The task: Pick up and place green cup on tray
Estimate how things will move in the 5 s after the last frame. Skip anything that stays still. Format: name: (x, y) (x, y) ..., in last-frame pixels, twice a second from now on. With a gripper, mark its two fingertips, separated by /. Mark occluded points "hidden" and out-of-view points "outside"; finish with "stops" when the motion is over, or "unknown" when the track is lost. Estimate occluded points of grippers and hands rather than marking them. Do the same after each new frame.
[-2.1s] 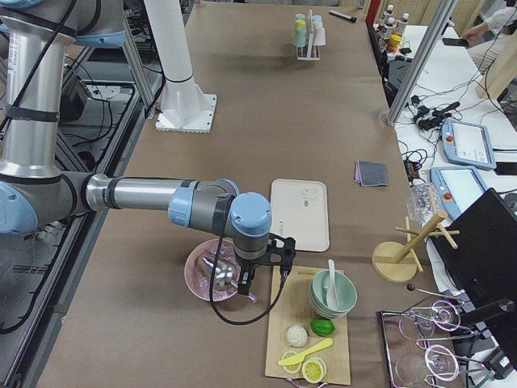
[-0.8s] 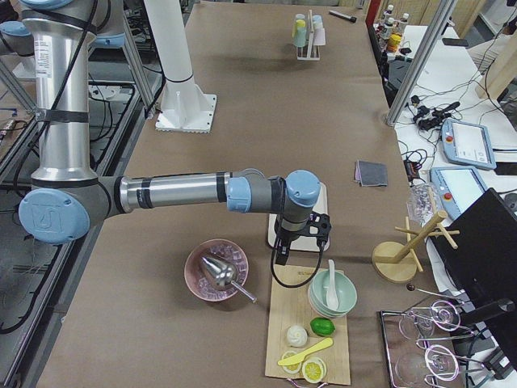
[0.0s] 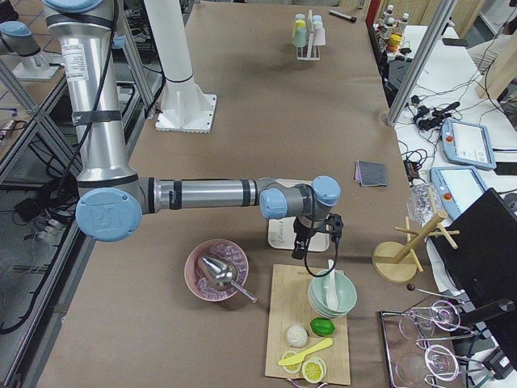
cream rectangular tray: (299, 214) (299, 214) (299, 214) (299, 214) (299, 214) (299, 214) (299, 214) (300, 214) (302, 212) (308, 201) (312, 187)
robot's left gripper: outside (297, 2)/(290, 10) (298, 15)/(283, 22) (294, 31)/(279, 36) (291, 34)/(279, 34) (289, 38)/(280, 35) (290, 41)/(282, 36) (291, 43)/(284, 37) (293, 48)/(286, 41) (297, 46)/(290, 39) (301, 45)/(293, 37)
robot's right gripper: (296, 234)/(295, 257) (298, 229)/(297, 250) (296, 234)/(296, 253) (296, 238)/(296, 255) (293, 244)/(293, 257) (291, 249)/(291, 258) (293, 250)/(292, 256) (293, 252)/(293, 253) (296, 249)/(296, 250) (303, 236)/(303, 238) (307, 221)/(307, 222)

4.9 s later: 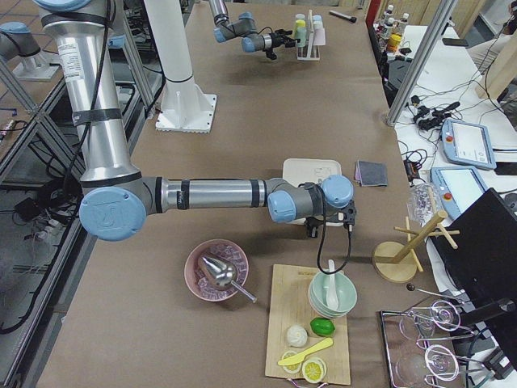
cream rectangular tray: (313, 191) (305, 161) (296, 131) (288, 107) (285, 105) (282, 104) stops
green cup: (300, 37) (300, 37) (300, 37) (300, 37) (301, 33) (302, 30) (303, 26) (304, 23) (304, 19) (303, 23) (298, 44)
robot's left gripper: (300, 45)/(293, 38) (303, 44)/(295, 37) (304, 46)/(296, 39) (304, 47)/(296, 39) (304, 46)/(297, 39) (306, 44)/(300, 38) (308, 37)/(302, 32) (308, 21)/(303, 18) (310, 12)/(306, 15) (310, 27)/(304, 36) (307, 48)/(299, 59)
robot's right gripper: (307, 225)/(307, 226) (302, 186)/(302, 187) (295, 148)/(295, 149) (286, 127)/(286, 128) (276, 116)/(276, 117) (275, 118)/(275, 119) (280, 116)/(280, 125) (297, 126)/(299, 143) (286, 161)/(291, 180) (273, 183)/(279, 205) (271, 211)/(275, 236)

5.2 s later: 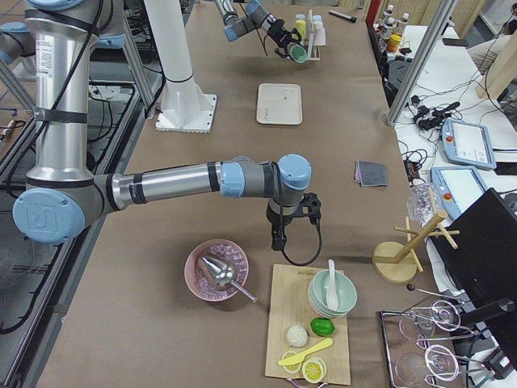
green cup: (296, 53) (292, 66) (287, 79) (284, 88) (284, 91) (283, 94) (283, 94) (282, 95) (281, 98) (281, 101) (280, 103)
robot's left gripper: (304, 55)/(295, 65) (297, 73)/(287, 80) (293, 88)/(282, 92) (290, 96)/(280, 99) (290, 99)/(279, 101) (288, 102)/(278, 103) (287, 102)/(277, 103) (287, 101)/(277, 103) (287, 101)/(276, 102) stops
robot's right gripper: (272, 223)/(275, 249) (276, 244)/(276, 271) (277, 249)/(277, 277) (278, 252)/(278, 280) stops

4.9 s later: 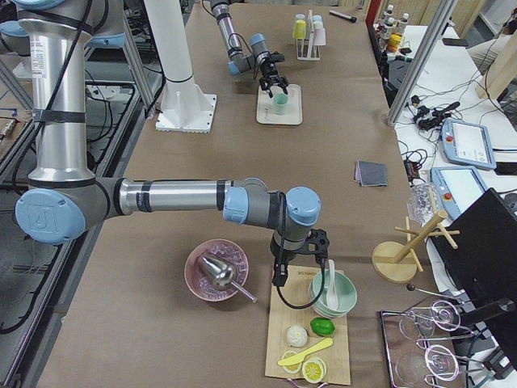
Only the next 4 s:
robot's left gripper: (287, 99)/(273, 101) (287, 96)/(273, 98) (300, 80)/(286, 83) (323, 65)/(313, 73) (339, 32)/(335, 42) (327, 7)/(330, 13) (299, 2)/(302, 8) outside/(290, 5) outside/(290, 2)

